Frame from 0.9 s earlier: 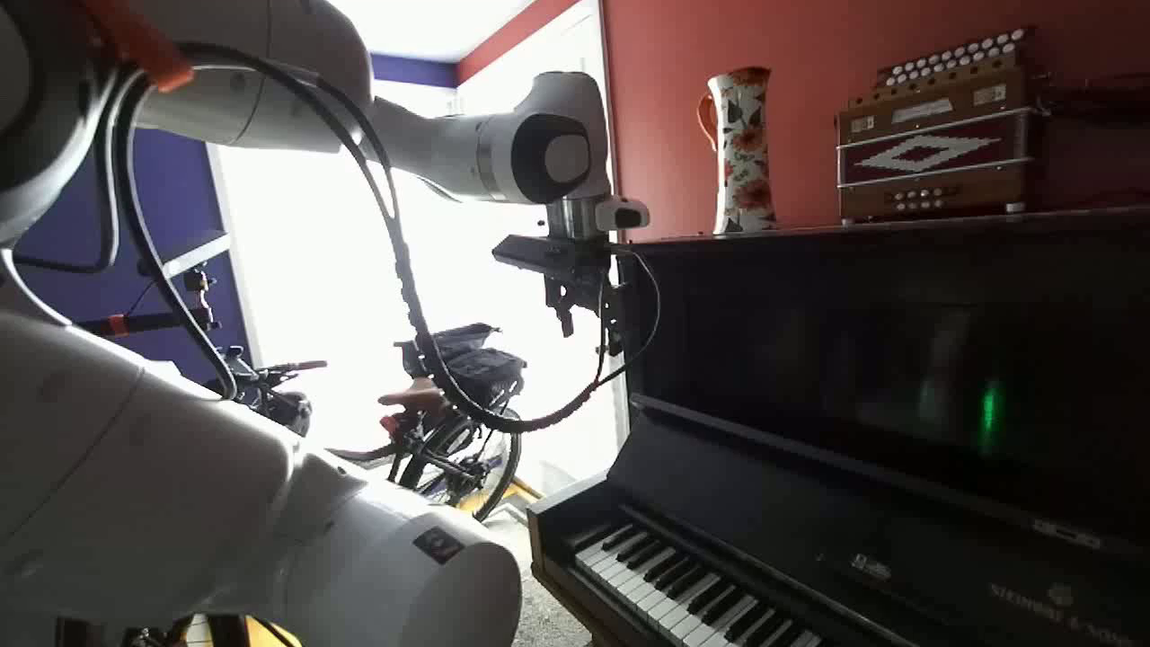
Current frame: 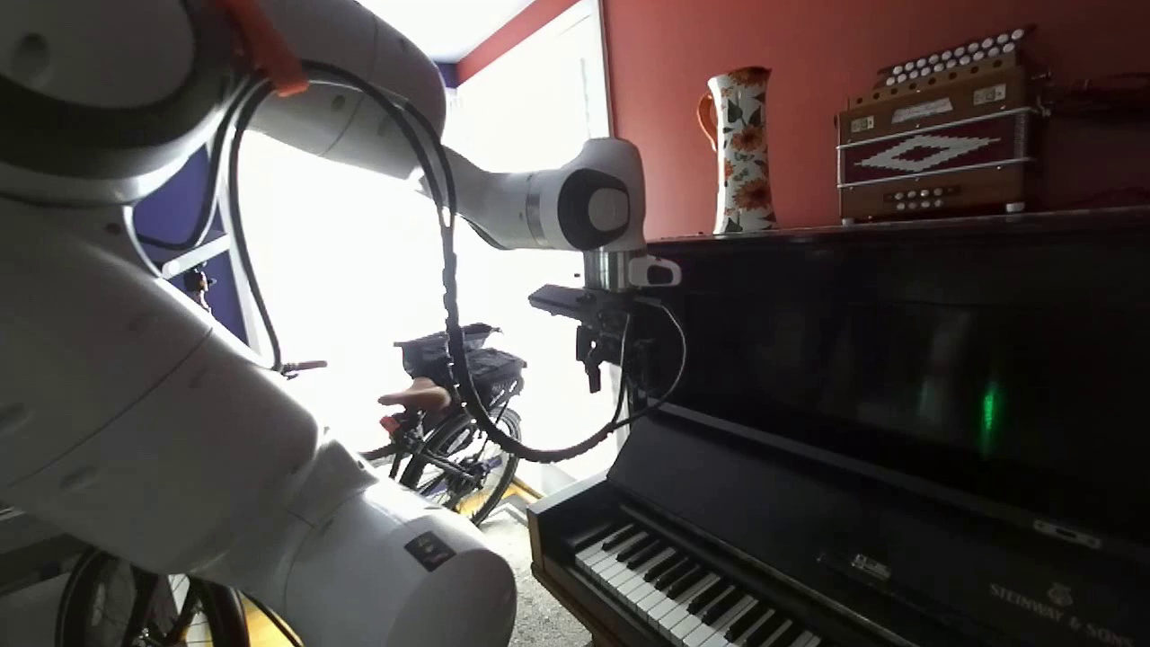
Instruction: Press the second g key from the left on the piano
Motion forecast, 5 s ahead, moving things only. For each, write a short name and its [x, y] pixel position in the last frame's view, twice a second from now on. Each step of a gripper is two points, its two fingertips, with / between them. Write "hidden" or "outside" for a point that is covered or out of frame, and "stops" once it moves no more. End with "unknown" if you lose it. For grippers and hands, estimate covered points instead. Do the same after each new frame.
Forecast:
gripper: [642, 411]/[600, 394] [671, 490]/[629, 470] [686, 544]/[643, 518] [688, 551]/[645, 524] [713, 596]/[671, 568] [713, 630]/[696, 617] [713, 635]/[712, 635] [717, 643]/[717, 643] outside outside outside

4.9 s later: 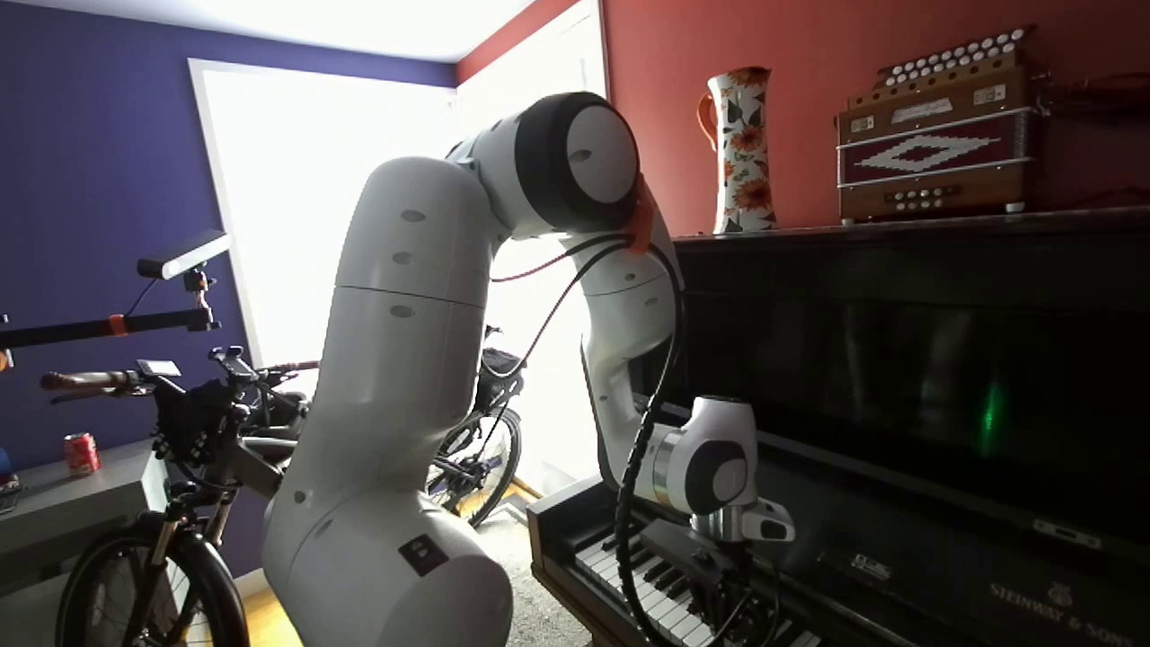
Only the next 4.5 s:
gripper: outside outside outside outside outside [740, 636]/[738, 635] [761, 630]/[729, 610] [775, 609]/[722, 580] [781, 582]/[727, 556] [779, 544]/[725, 522]

